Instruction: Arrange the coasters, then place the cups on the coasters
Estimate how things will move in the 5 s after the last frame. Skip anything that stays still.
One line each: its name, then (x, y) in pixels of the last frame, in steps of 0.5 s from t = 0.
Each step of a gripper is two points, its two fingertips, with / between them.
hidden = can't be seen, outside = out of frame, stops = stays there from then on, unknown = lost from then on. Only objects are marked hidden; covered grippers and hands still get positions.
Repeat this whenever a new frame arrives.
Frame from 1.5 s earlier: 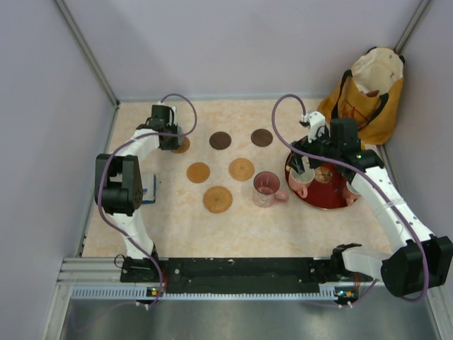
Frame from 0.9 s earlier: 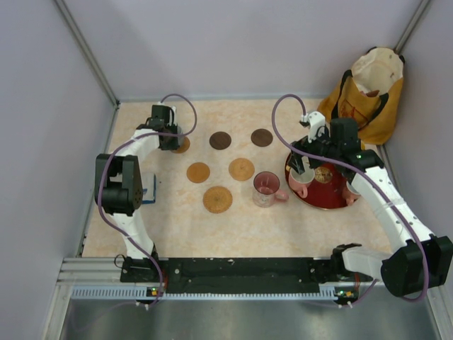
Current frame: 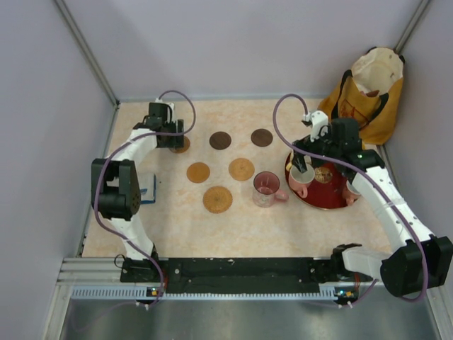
small pink cup: (352, 192) (352, 192) (352, 192) (352, 192) (349, 189) (331, 175) (313, 160) (287, 147) (255, 137) (240, 133) (240, 135)
robot's left gripper: (165, 145)/(182, 145) (155, 132)/(179, 134) (162, 152)/(184, 157) (164, 152)/(186, 157) (165, 153)/(186, 158) (166, 154)/(186, 159) (167, 154)/(188, 159) (166, 153)/(187, 159) stops
robot's right gripper: (293, 161)/(313, 150) (332, 171)/(356, 162) (345, 193)/(364, 177) (345, 194)/(364, 179) (347, 194)/(361, 184) (344, 196)/(359, 186) (328, 174)/(344, 160) (268, 122)/(283, 111) (235, 132)/(248, 124) (235, 136)/(249, 128) (236, 140)/(249, 132)

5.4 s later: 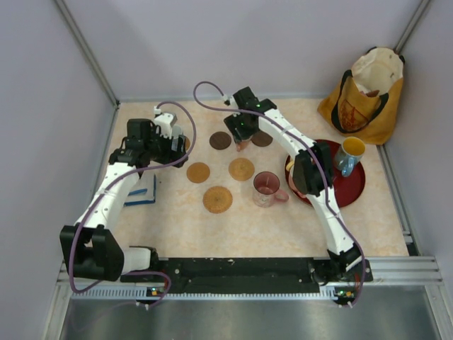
robot's left gripper: (166, 151)/(187, 157) (167, 151)/(188, 157) (179, 144)/(200, 152) (222, 129)/(242, 139) (228, 138)/(248, 146) (227, 141)/(244, 148) (228, 141)/(240, 147) (230, 142)/(240, 147) (231, 144)/(240, 148) stops
robot's right gripper: (236, 142)/(249, 133) (232, 145)/(250, 133) (250, 121)/(272, 108) (323, 148)/(350, 143) (318, 156)/(344, 150) (316, 156)/(342, 150) stops

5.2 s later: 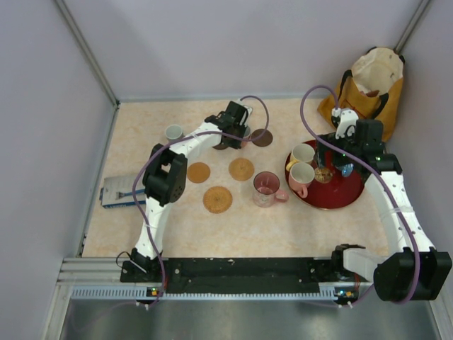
small pink cup: (242, 137) (241, 135) (228, 121) (208, 143) (198, 157) (199, 161) (198, 164) stops
robot's left gripper: (236, 146)/(237, 147) (234, 145)/(236, 146) (223, 131)/(225, 132) (191, 156)/(193, 157) (192, 167)/(195, 168) (193, 174)/(195, 175) (192, 177)/(194, 177) stops

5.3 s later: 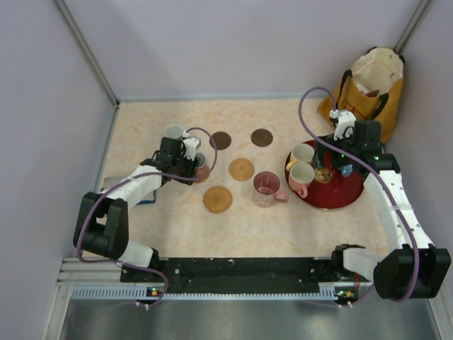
pink mug with white interior: (301, 178) (301, 178) (301, 178) (301, 178) (301, 178) (300, 176) (302, 173) (307, 157) (291, 121) (245, 103) (225, 119)
robot's left gripper: (186, 174)/(195, 179) (177, 170)/(197, 179) (164, 164)/(186, 172) (163, 164)/(185, 172) (161, 165)/(183, 173) (161, 166)/(183, 174) (160, 165)/(183, 173) (160, 165)/(182, 173) (153, 165)/(176, 172) (131, 175)/(156, 178) (127, 177)/(153, 179)
robot's right gripper: (314, 159)/(338, 153) (316, 159)/(341, 153) (308, 171)/(330, 162) (301, 187)/(321, 176) (299, 190)/(314, 181) (304, 188)/(311, 184) (309, 187)/(311, 186) (319, 174)/(321, 172) (304, 131)/(306, 129) (250, 110)/(252, 108) (227, 132)/(229, 130)

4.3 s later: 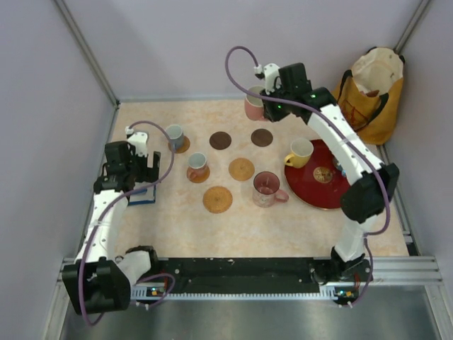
pink mug with white interior: (257, 103) (230, 111) (221, 126) (221, 128) stops
robot's left gripper: (133, 168)/(158, 172) (127, 178)/(153, 180) stops
robot's right gripper: (265, 115)/(267, 114) (230, 126)/(232, 124) (227, 134)/(229, 133) (226, 134)/(228, 132) (226, 137)/(228, 136) (225, 138)/(227, 137) (225, 139)/(227, 137) (225, 139)/(227, 138) (226, 140)/(228, 138) (222, 141)/(235, 131) (243, 130)/(264, 116)

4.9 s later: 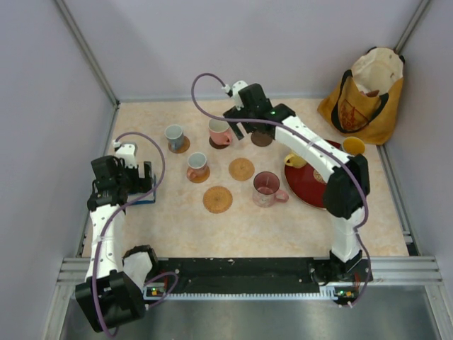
robot's right gripper: (239, 130)/(258, 116) (277, 142)/(299, 129) (286, 151)/(306, 137) (292, 156)/(313, 142) (296, 159)/(318, 146) (300, 162)/(323, 151) (300, 165)/(319, 159) (299, 169)/(312, 165) (300, 171)/(308, 169) (303, 170)/(305, 169) (310, 164)/(313, 163)

